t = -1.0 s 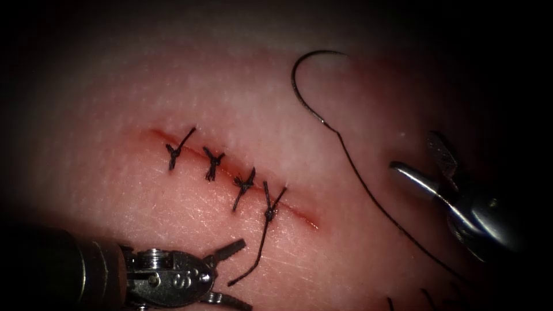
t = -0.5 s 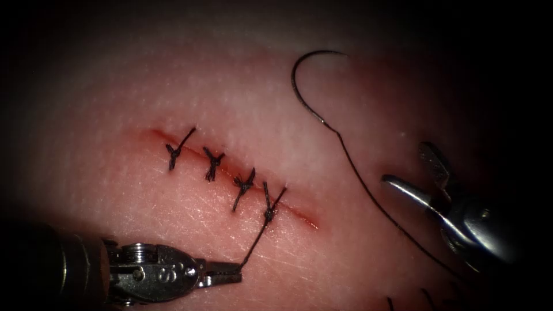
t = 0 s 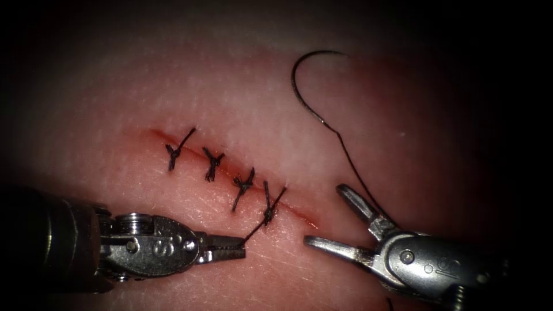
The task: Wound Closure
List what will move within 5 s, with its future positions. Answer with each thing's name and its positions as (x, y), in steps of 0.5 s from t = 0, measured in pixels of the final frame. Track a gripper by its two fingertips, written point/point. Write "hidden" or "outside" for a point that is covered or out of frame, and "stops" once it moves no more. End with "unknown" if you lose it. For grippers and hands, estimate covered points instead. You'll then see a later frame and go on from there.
black suture thread tail: (242, 247) (243, 246) (249, 244) (253, 244) (255, 245) (253, 247) (251, 249) (266, 264) (286, 282) (305, 301) (292, 291)
left gripper: (245, 242)/(245, 253) (247, 240)/(248, 251) (252, 240)/(254, 252) (255, 241)/(257, 253) (256, 243)/(258, 255) (255, 247)/(256, 259) (254, 251)/(255, 263) (267, 269)/(267, 277) (282, 290)/(283, 294) (298, 310)/(298, 310) (250, 267)/(237, 310)
right gripper: (305, 239)/(339, 187) (258, 256)/(273, 202) (244, 244)/(254, 193) (227, 235)/(239, 185) (214, 226)/(225, 182) (205, 215)/(214, 187) (197, 204)/(202, 192) (248, 203)/(261, 183) (314, 204)/(337, 170) (380, 206)/(414, 158) (364, 210)/(399, 162)

